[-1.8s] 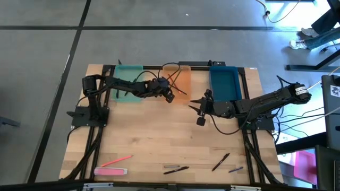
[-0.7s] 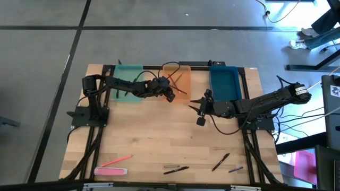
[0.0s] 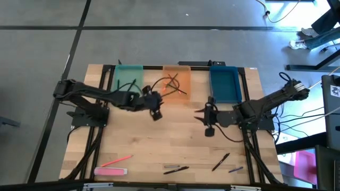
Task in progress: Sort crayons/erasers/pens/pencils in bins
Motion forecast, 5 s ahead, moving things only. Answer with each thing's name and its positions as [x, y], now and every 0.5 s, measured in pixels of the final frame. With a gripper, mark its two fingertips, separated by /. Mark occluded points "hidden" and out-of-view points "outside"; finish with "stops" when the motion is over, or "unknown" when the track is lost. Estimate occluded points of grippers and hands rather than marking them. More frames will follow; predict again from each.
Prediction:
gray crayon: [172, 166] [172, 166] [172, 166] [172, 166] [172, 166] [172, 166] [172, 166] [170, 161] [169, 160] [169, 160] [166, 153]
robot's left gripper: [162, 101]/[163, 103] [150, 129]/[150, 132] [136, 143]/[136, 146] [129, 149]/[129, 152] stops
robot's right gripper: [194, 118]/[194, 113] [196, 144]/[195, 138] [187, 154]/[186, 149] [178, 163]/[177, 158] [174, 169]/[172, 164] [173, 169]/[172, 165] [173, 164]/[172, 160] [173, 159]/[172, 156] [173, 158]/[172, 157] [172, 158]/[172, 157] [169, 152]/[168, 151]

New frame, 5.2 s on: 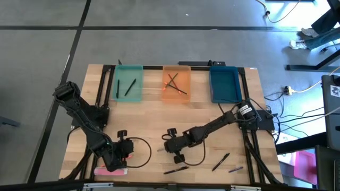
gray crayon: [165, 149] [159, 144] [153, 143] [150, 142] [150, 141] [150, 140] [150, 139] [150, 139] [150, 139] [150, 140] [149, 128]
robot's left gripper: [133, 148]/[133, 151] [138, 144]/[138, 147] [144, 139]/[144, 142] [144, 141]/[144, 144] [146, 140]/[146, 143] [146, 139]/[146, 142] [147, 138]/[147, 141] [147, 139]/[147, 141] [147, 140]/[147, 140] [147, 140]/[147, 141] [145, 137]/[145, 137]
robot's right gripper: [167, 149]/[167, 148] [161, 145]/[161, 143] [154, 143]/[154, 141] [154, 140]/[153, 139] [154, 139]/[153, 138] [154, 139]/[153, 138] [154, 139]/[153, 138] [154, 139]/[153, 138] [154, 140]/[153, 138] [155, 142]/[154, 138] [160, 138]/[159, 133]

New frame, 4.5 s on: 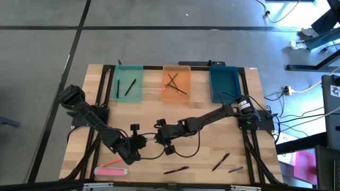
gray crayon: [150, 140] [149, 128] [148, 117] hidden hidden [163, 92] [180, 92] [186, 96] [186, 99] [185, 99] hidden
robot's left gripper: [147, 140]/[147, 141] [145, 137]/[145, 137] [144, 119]/[144, 119] [130, 92]/[130, 92] [148, 89]/[149, 89] [167, 92]/[167, 92] [180, 92]/[180, 92] [182, 98]/[182, 98] stops
robot's right gripper: [155, 142]/[154, 138] [160, 138]/[159, 133] [170, 124]/[169, 119] [174, 117]/[174, 112] [183, 108]/[184, 102] [194, 104]/[196, 99] [197, 107]/[199, 101] [193, 106]/[193, 100] [189, 100]/[190, 95] stops

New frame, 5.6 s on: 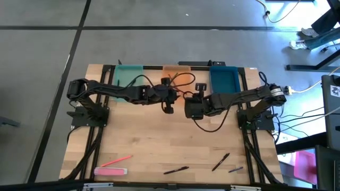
robot's left gripper: [180, 92]/[180, 96] [176, 94]/[177, 98] [175, 102]/[175, 105] [173, 105]/[173, 109] [172, 108]/[172, 112] [172, 108]/[172, 112] [171, 108]/[171, 112] [171, 108]/[171, 112] [171, 108]/[171, 112] [171, 106]/[171, 110] [156, 105]/[157, 109]
robot's right gripper: [192, 97]/[193, 96] [207, 89]/[207, 88] [219, 88]/[220, 88] [222, 89]/[223, 88] [221, 90]/[222, 90] [221, 91]/[222, 91] [219, 92]/[221, 92] [220, 91]/[222, 90] [220, 91]/[222, 90] [218, 86]/[221, 85] [208, 86]/[211, 83]

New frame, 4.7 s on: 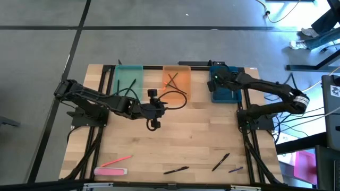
robot's left gripper: [167, 104]/[168, 107] [145, 111]/[146, 115] [137, 127]/[137, 130] [135, 131]/[136, 135] [133, 136]/[133, 140] [133, 141]/[133, 145] stops
robot's right gripper: [218, 81]/[221, 80] [201, 96]/[202, 93] [195, 133]/[194, 129] [194, 152]/[192, 148] [188, 163]/[187, 159] [188, 170]/[187, 166] stops

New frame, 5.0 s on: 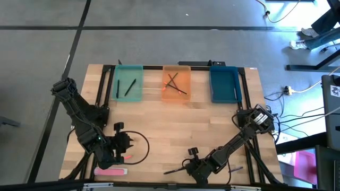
black pen: [176, 170] [175, 169] [172, 168] [172, 168] [172, 168] [172, 168] [169, 164] [165, 159] [162, 154] [160, 151] [158, 148]
robot's right gripper: [188, 168]/[188, 166] [187, 167]/[187, 166] [186, 166]/[185, 165] [186, 166]/[185, 165] [184, 170]/[183, 165] [184, 169]/[182, 164] [182, 166]/[182, 165] [178, 161]/[178, 161] [173, 153]/[173, 152] [166, 146]/[166, 145] [167, 150]/[167, 150]

